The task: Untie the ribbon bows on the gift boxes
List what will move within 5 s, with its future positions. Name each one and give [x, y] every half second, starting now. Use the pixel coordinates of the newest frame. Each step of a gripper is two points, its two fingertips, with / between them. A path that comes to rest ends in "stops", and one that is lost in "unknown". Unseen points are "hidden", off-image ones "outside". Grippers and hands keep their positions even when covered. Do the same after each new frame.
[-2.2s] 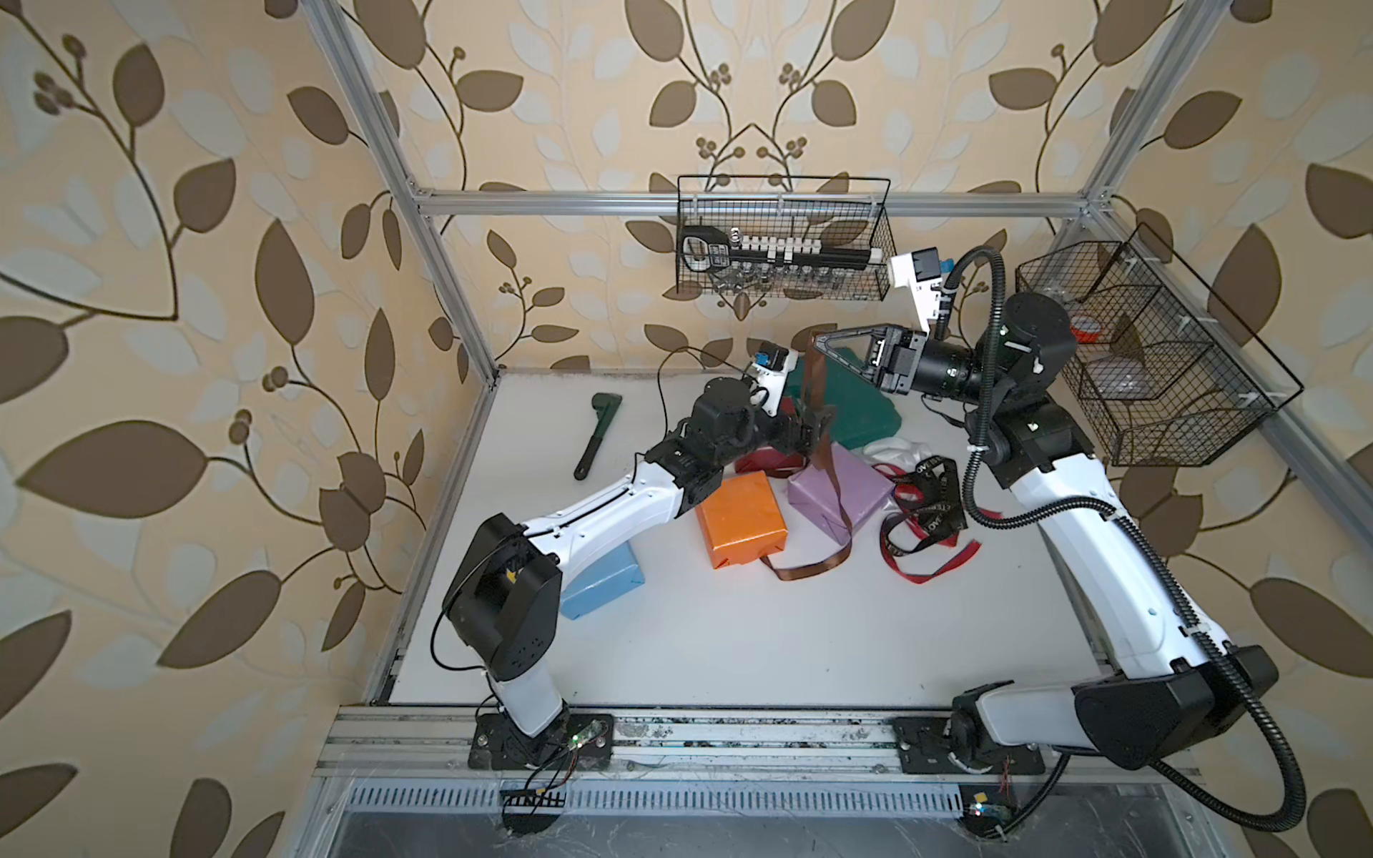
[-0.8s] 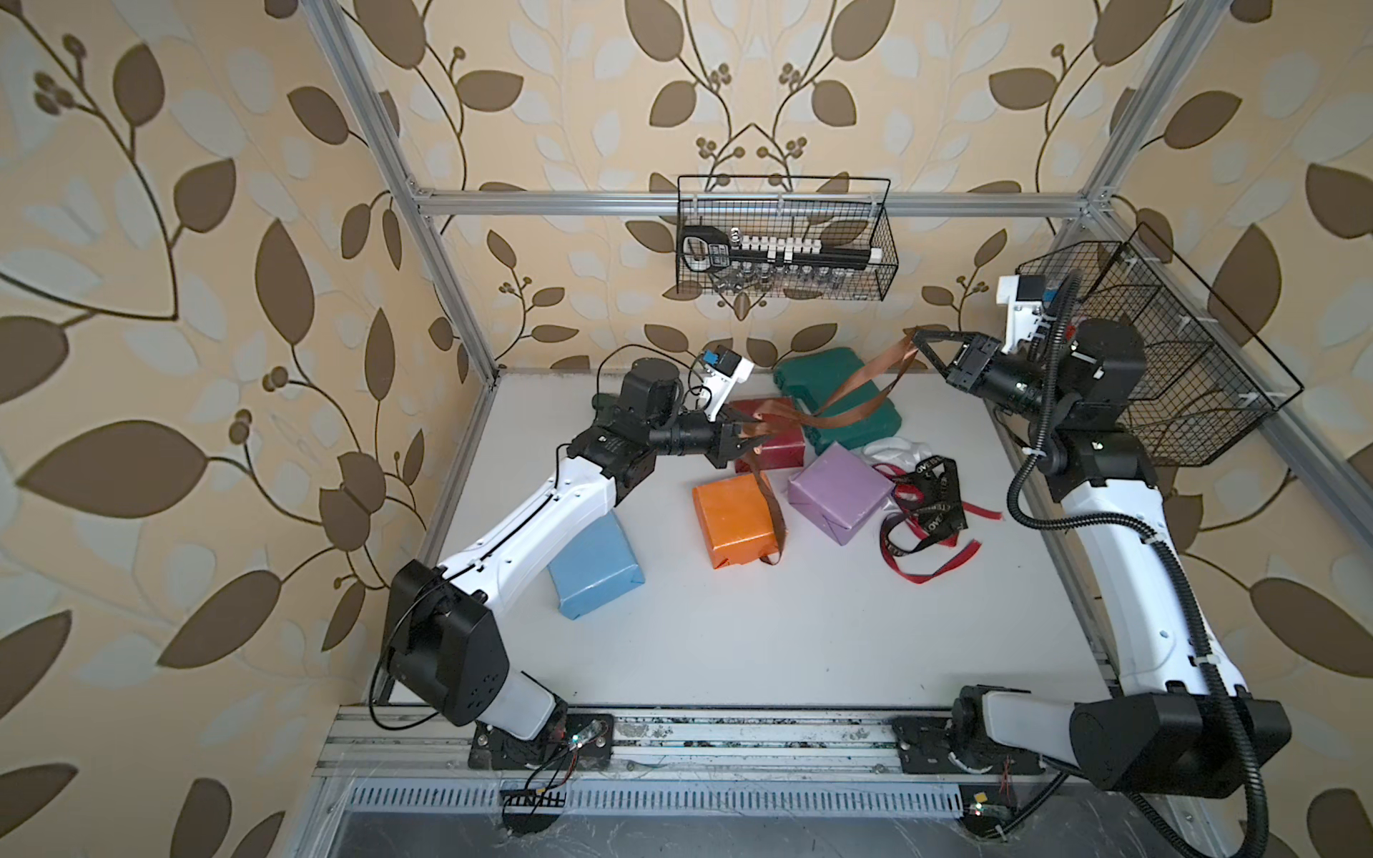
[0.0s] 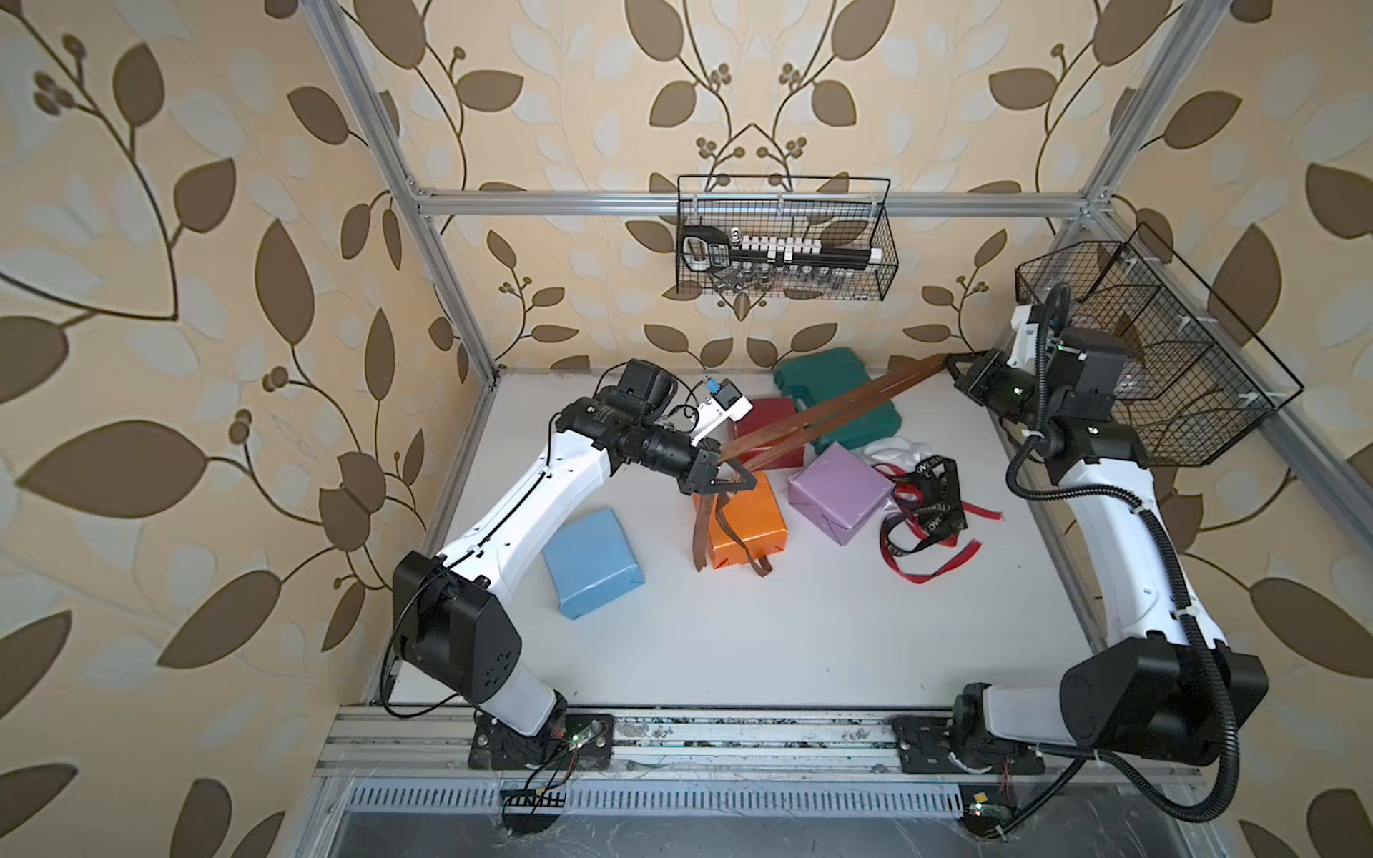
brown ribbon: [789, 440] [715, 498] [727, 508] [735, 531] [734, 534] [753, 513] [798, 489] [815, 487] [820, 495] [818, 505] [814, 510]
robot's left gripper: [752, 482]/[753, 483] [675, 439]/[676, 439] [731, 472]/[732, 473] [748, 492]/[749, 492] [750, 496]/[751, 496] [750, 497]/[754, 500] [753, 496]/[753, 496] [842, 436]/[842, 436] [861, 424]/[862, 424] [859, 423]/[860, 423] [858, 435]/[859, 435]
robot's right gripper: [949, 358]/[950, 358] [977, 434]/[978, 435] [828, 418]/[841, 417] [741, 458]/[748, 443] [731, 458]/[732, 458] [780, 419]/[781, 418] [879, 406]/[880, 406] [841, 434]/[842, 434] [834, 465]/[852, 457] [843, 471]/[879, 457] [812, 461]/[844, 434]

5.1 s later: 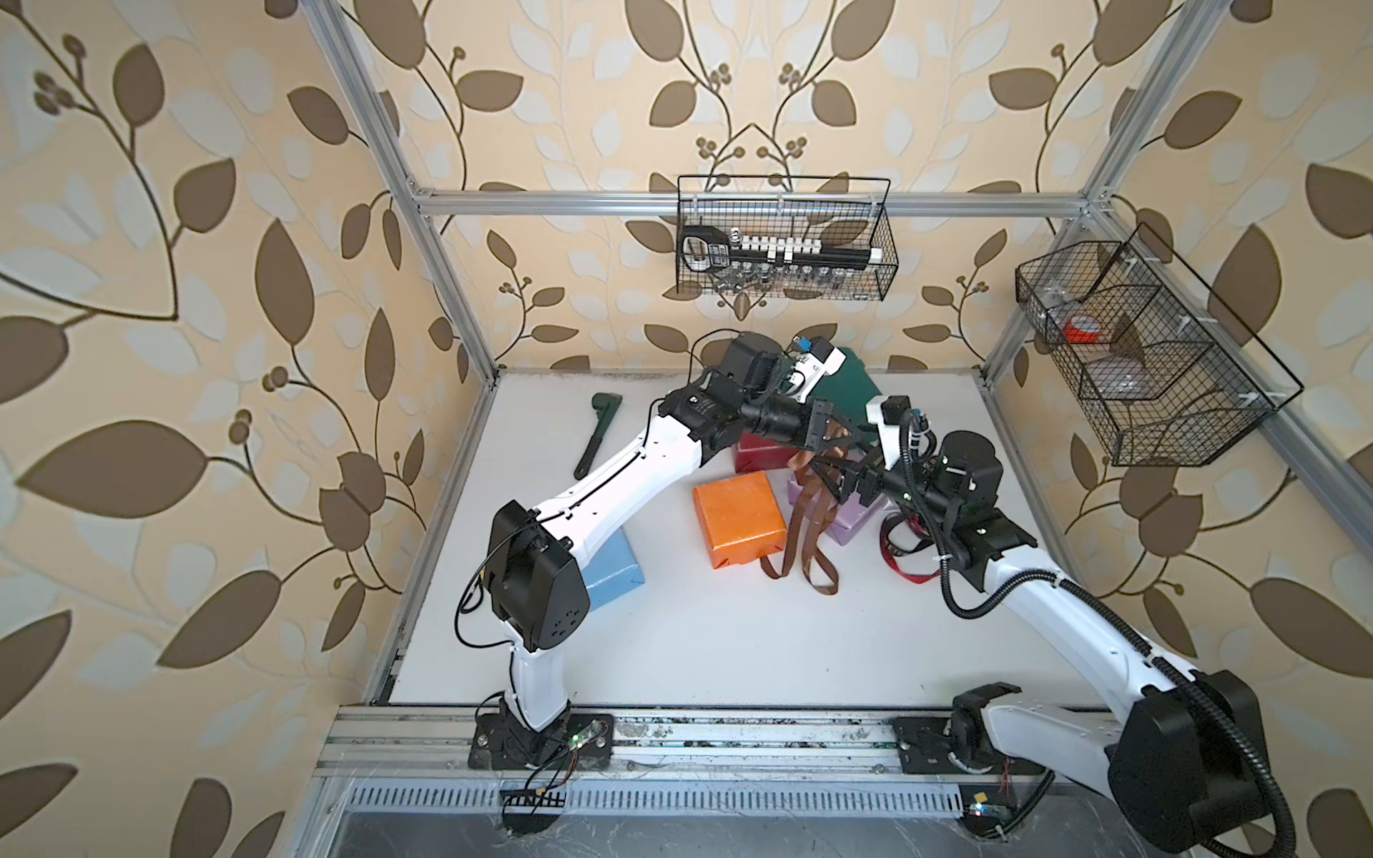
brown ribbon: [813, 511] [817, 496] [865, 483] [921, 496] [918, 523] [920, 541] stops
robot's left gripper: [859, 435]/[860, 435] [857, 431]/[858, 431] [811, 438]/[852, 441] [718, 452]/[760, 448] [699, 462]/[743, 460] [685, 462]/[732, 463] [580, 491]/[631, 481] [546, 506]/[599, 499] [554, 490]/[606, 484] [554, 489]/[606, 484] [575, 487]/[589, 486]
robot's right gripper: [809, 457]/[841, 430] [826, 427]/[827, 426] [896, 426]/[897, 426] [986, 418]/[987, 418] [944, 479]/[954, 482] [920, 503]/[954, 521] [903, 497]/[947, 501] [893, 496]/[945, 498] stops

